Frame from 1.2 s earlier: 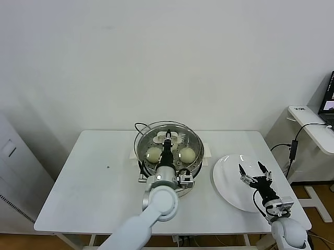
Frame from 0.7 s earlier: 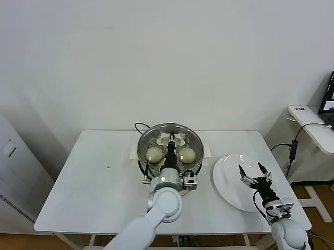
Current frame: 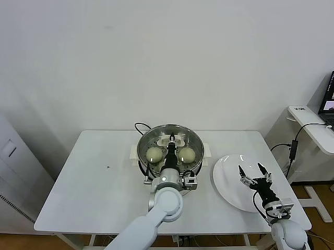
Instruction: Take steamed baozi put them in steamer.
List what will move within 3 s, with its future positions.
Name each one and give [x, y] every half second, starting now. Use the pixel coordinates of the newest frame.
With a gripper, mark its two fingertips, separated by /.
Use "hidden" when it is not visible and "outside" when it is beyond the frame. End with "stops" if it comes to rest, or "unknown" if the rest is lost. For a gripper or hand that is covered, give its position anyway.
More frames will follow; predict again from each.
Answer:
robot's left gripper: [172, 133]/[172, 134] [170, 134]/[170, 135] [166, 135]/[167, 143] [142, 124]/[159, 140] [99, 128]/[120, 134] [88, 150]/[108, 152] [89, 157]/[109, 159]

